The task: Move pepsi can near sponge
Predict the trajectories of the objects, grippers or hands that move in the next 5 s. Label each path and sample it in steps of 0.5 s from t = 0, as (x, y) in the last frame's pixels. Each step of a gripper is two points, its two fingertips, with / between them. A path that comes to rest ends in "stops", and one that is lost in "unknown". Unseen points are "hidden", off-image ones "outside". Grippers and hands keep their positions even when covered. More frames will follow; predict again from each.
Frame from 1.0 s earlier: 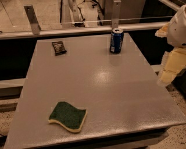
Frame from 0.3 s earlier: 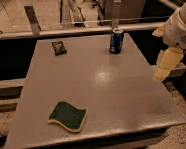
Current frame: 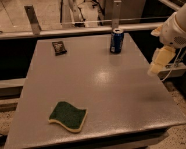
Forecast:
blue pepsi can: (117, 41) (117, 41) (117, 41) (117, 41) (117, 41) (116, 41) (114, 40) (114, 35) (114, 34) (112, 41) (112, 55)
robot gripper: (150, 73)/(152, 33) (138, 66)/(145, 33) (126, 59)/(136, 31) (118, 56)/(128, 31) (113, 53)/(122, 33) (110, 50)/(117, 35) (108, 46)/(113, 37) (108, 42)/(114, 33) (108, 41)/(114, 31) (106, 48)/(112, 37) (105, 64)/(110, 50)

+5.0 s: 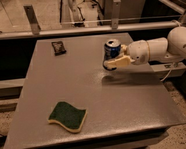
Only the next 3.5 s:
blue pepsi can: (112, 55) (104, 66) (96, 78) (86, 88) (80, 94) stops
green and yellow sponge: (68, 117) (68, 117) (68, 117) (68, 117) (68, 117) (69, 119) stops
robot gripper: (105, 64)/(110, 50) (98, 77)/(102, 61) (91, 90)/(94, 72) (82, 100)/(84, 81) (76, 107)/(77, 86) (77, 111)/(75, 83) (87, 109)/(81, 74) (102, 103)/(92, 63)

